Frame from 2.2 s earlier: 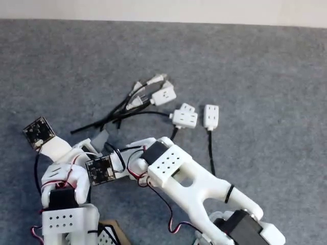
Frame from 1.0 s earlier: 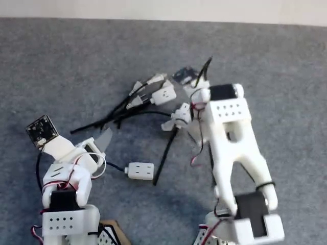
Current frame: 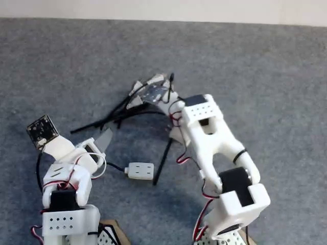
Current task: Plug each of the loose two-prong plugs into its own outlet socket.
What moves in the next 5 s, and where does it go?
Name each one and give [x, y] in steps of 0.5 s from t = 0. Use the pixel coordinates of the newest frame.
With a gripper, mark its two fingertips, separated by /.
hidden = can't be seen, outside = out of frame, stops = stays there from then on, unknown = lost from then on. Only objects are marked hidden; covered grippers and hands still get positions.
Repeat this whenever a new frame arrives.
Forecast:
white plug with black cord: hidden hidden hidden [193, 168] [193, 168] [192, 168] [177, 177] [162, 187] [160, 187] [164, 188] [178, 188]
left gripper: [111, 129]/[107, 137] [111, 129]/[107, 137] [111, 129]/[107, 137] [111, 129]/[107, 137] [111, 129]/[107, 137] [111, 129]/[107, 137] [112, 128]/[96, 136] [113, 130]/[87, 136] [115, 144]/[102, 146] [129, 151]/[112, 153] [135, 146]/[111, 153]
right gripper: [179, 144]/[194, 147] [183, 144]/[193, 145] [183, 144]/[189, 143] [181, 145]/[188, 142] [181, 144]/[188, 141] [181, 144]/[188, 141] [166, 156]/[172, 152] [149, 168]/[156, 163] [147, 168]/[154, 164] [146, 165]/[156, 163] [140, 148]/[165, 160]

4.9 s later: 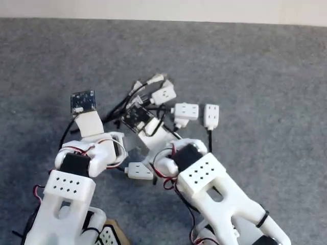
white plug with black cord: [178, 188] hidden hidden hidden hidden hidden hidden hidden hidden [194, 176] [177, 184]
left gripper: [136, 143]/[110, 151] [132, 159]/[117, 160] [126, 160]/[115, 159] [129, 149]/[109, 153] [133, 144]/[107, 151] [134, 144]/[107, 151] [134, 144]/[107, 151] [134, 144]/[107, 151] [134, 144]/[107, 151] [134, 143]/[107, 151] [131, 138]/[106, 148]
right gripper: [141, 153]/[163, 161] [137, 129]/[170, 155] [139, 127]/[176, 155] [165, 156]/[190, 163] [180, 172]/[195, 168] [177, 175]/[189, 169] [177, 175]/[188, 169] [177, 173]/[190, 167] [178, 167]/[189, 162] [179, 162]/[187, 157] [162, 167]/[169, 162]

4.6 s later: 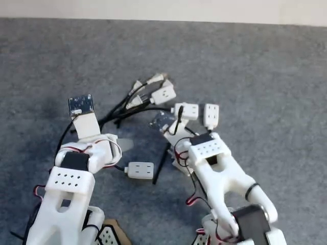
white plug with black cord: [194, 176] [172, 186] [167, 190] [167, 191] hidden hidden [171, 201] stops
left gripper: [134, 143]/[107, 151] [131, 137]/[106, 147] [134, 140]/[109, 151] [136, 147]/[114, 155] [126, 146]/[110, 151] [115, 134]/[102, 144] [109, 128]/[98, 141] stops
right gripper: [179, 161]/[186, 156] [158, 168]/[164, 164] [153, 170]/[159, 165] [153, 170]/[160, 166] [157, 171]/[164, 166] [160, 171]/[169, 166] [162, 173]/[173, 168] [163, 180]/[174, 175] [162, 184]/[173, 179] [164, 182]/[172, 178] [166, 177]/[174, 174]

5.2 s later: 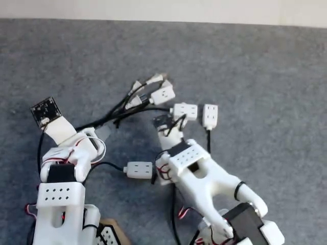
white plug with black cord: [173, 202] [179, 182] [180, 172] [182, 173] [186, 176] [177, 181] hidden hidden hidden hidden [198, 182]
left gripper: [109, 128]/[98, 141] [110, 128]/[98, 141] [110, 128]/[98, 141] [110, 128]/[98, 141] [110, 128]/[98, 141] [109, 129]/[94, 140] [120, 136]/[99, 144] [134, 142]/[108, 151] [135, 149]/[112, 155] [131, 155]/[112, 157] [136, 147]/[108, 155]
right gripper: [167, 175]/[175, 173] [174, 156]/[183, 154] [177, 146]/[185, 144] [179, 146]/[187, 144] [180, 148]/[188, 146] [165, 158]/[173, 155] [148, 168]/[154, 163] [148, 169]/[157, 166] [145, 155]/[166, 164] [146, 142]/[176, 160] [183, 165]/[195, 161]

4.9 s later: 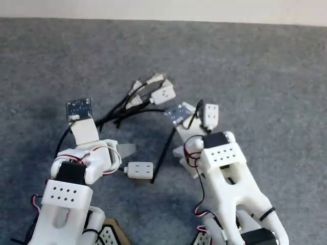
right gripper: [182, 163]/[195, 160] [188, 171]/[197, 164] [185, 170]/[194, 163] [182, 168]/[191, 163] [180, 168]/[188, 162] stops

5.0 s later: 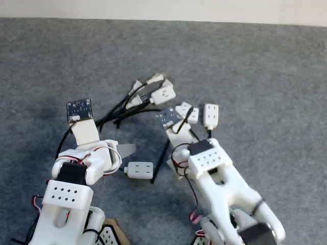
left gripper: [136, 148]/[109, 155] [131, 141]/[108, 153] [132, 140]/[111, 156] [138, 144]/[115, 158] [140, 144]/[115, 158] [140, 144]/[115, 158] [140, 144]/[115, 158] [140, 144]/[115, 158] [140, 143]/[115, 157] [140, 142]/[115, 157] [130, 139]/[109, 153]
right gripper: [180, 166]/[187, 161] [157, 168]/[164, 162] [143, 169]/[148, 163] [166, 161]/[172, 156] [185, 159]/[192, 154] [187, 160]/[194, 155] [187, 160]/[194, 155] [187, 160]/[194, 155] [184, 156]/[192, 152] [182, 153]/[189, 149] [145, 169]/[151, 163]

